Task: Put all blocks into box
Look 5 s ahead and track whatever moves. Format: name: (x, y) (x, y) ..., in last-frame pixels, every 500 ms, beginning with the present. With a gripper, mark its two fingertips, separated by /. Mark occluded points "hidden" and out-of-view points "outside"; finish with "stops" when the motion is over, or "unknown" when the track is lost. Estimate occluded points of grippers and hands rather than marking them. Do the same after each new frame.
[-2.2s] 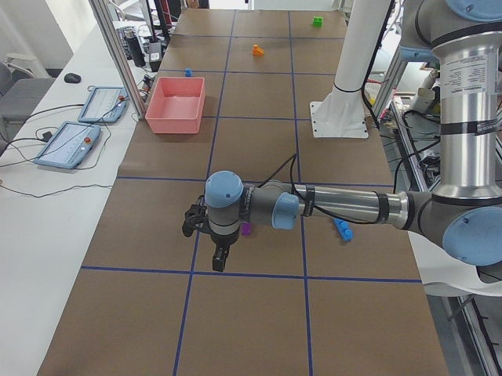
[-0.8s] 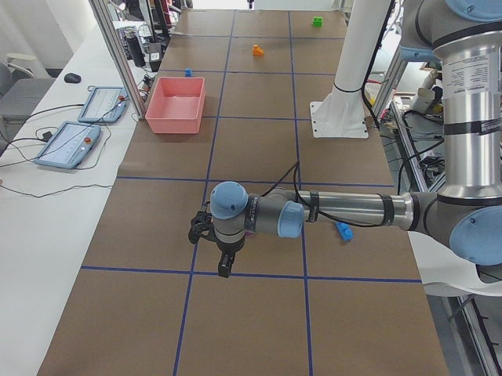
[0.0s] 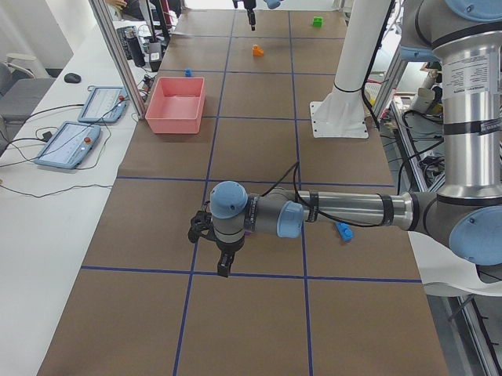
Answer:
orange block: (257, 51) (258, 51) (258, 52) (250, 49) (240, 46) (228, 45) (200, 63) (194, 82) (187, 101) stops
robot's left gripper: (226, 271)/(235, 245) (225, 270)/(234, 244) (225, 269)/(234, 243) (224, 268)/(234, 242) (229, 262)/(239, 236) (233, 248)/(239, 222) (235, 231)/(234, 206) (237, 216)/(230, 195) (240, 219)/(230, 200) (242, 218)/(230, 202) (253, 222)/(238, 208)
robot's right gripper: (254, 30)/(252, 24) (253, 45)/(252, 39) (255, 53)/(254, 46) (256, 55)/(255, 51) (252, 49)/(252, 47) (224, 46)/(226, 44) (196, 65)/(199, 62) (180, 83)/(183, 80) (176, 86)/(185, 80) (175, 71)/(185, 66) (179, 50)/(188, 46)

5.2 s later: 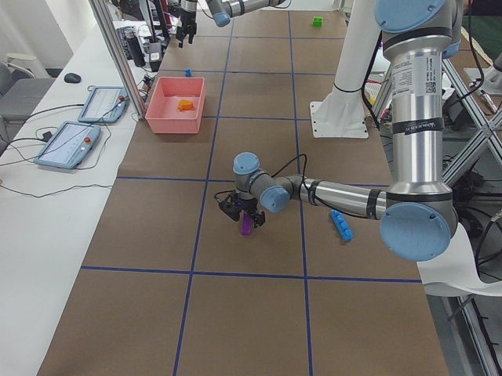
purple block: (246, 224) (244, 220) (242, 216) (229, 190) (208, 142) (191, 106) (179, 99) (167, 92) (177, 107) (184, 115) (186, 114)
robot's left gripper: (255, 226)/(239, 213) (257, 225)/(241, 213) (252, 220)/(243, 214) (240, 193)/(234, 189) (219, 143)/(213, 139) (198, 95)/(193, 91) (179, 85)/(175, 80) (174, 91)/(170, 86) (179, 97)/(173, 90) (179, 95)/(169, 81) (187, 110)/(178, 93)
robot's right gripper: (181, 48)/(190, 44) (182, 40)/(190, 36) (184, 39)/(192, 34) (189, 50)/(196, 44) (193, 65)/(199, 58) (187, 72)/(193, 64) (188, 76)/(193, 68) (187, 79)/(192, 71) (187, 78)/(189, 75) (173, 69)/(176, 66) (170, 75)/(173, 72)

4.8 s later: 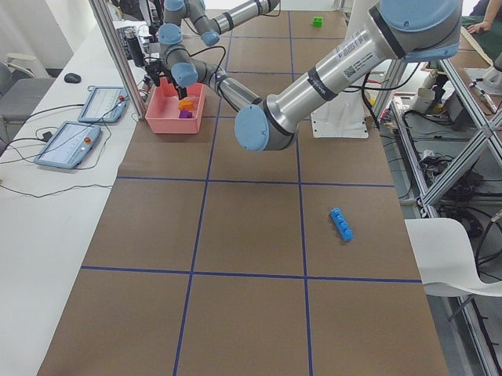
long blue block: (341, 225) (341, 225) (341, 225) (341, 225) (341, 225) (341, 225) (341, 225) (341, 225) (341, 225) (341, 225) (340, 212)
robot's left gripper: (181, 99)/(171, 84) (200, 128)/(193, 110) (238, 162)/(237, 141) (264, 197)/(273, 178) (281, 204)/(294, 188) (292, 204)/(307, 190) (298, 210)/(314, 197) (314, 217)/(333, 206) (326, 224)/(344, 215) (332, 224)/(348, 216) (337, 219)/(344, 215)
robot's right gripper: (168, 69)/(172, 66) (173, 82)/(177, 79) (178, 75)/(187, 68) (204, 51)/(210, 46) (235, 29)/(237, 23) (271, 21)/(270, 14) (300, 19)/(299, 13) (310, 19)/(309, 12) (315, 19)/(314, 12) stops

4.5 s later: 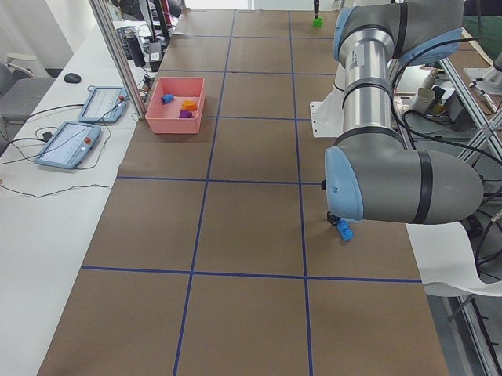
long blue block: (341, 225) (340, 212) (339, 200) (320, 175) (297, 147) (257, 109) (219, 93) (185, 87) (171, 102) (175, 117) (175, 117)
green block: (318, 22) (318, 22) (318, 22) (318, 22) (318, 22) (315, 24) (289, 23) (258, 21) (226, 22) (201, 50) (194, 68)
robot's left gripper: (332, 224)/(348, 216) (337, 219)/(344, 215) (334, 202)/(341, 197) (323, 178)/(329, 173) (296, 148)/(301, 143) (254, 113)/(259, 107) (217, 91)/(219, 85) (180, 90)/(181, 84) (166, 101)/(166, 93) (169, 105)/(171, 88) (188, 124)/(190, 105)
robot's right gripper: (316, 18)/(316, 12) (317, 19)/(317, 12) (316, 21)/(316, 14) (316, 23)/(316, 16) (315, 24)/(316, 19) (314, 25)/(314, 23) (294, 26)/(294, 25) (255, 21)/(256, 20) (222, 23)/(223, 22) (196, 53)/(199, 51) (185, 81)/(188, 79)

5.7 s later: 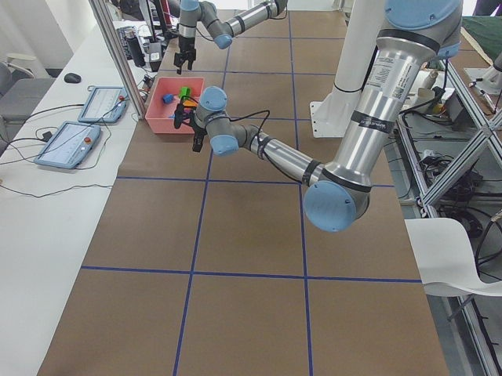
robot's left gripper: (194, 148)/(198, 129) (196, 174)/(202, 156) (203, 206)/(212, 186) (211, 233)/(220, 210) (215, 247)/(225, 223) (223, 254)/(231, 229) (224, 255)/(232, 230) (224, 253)/(232, 228) (225, 245)/(234, 220) (224, 245)/(233, 221) (221, 248)/(230, 224)
robot's right gripper: (180, 74)/(190, 70) (200, 39)/(207, 37) (228, 22)/(230, 18) (245, 20)/(246, 15) (240, 14)/(240, 8) (249, 3)/outside (252, 3)/outside (252, 3)/outside (251, 3)/outside (250, 0)/outside outside

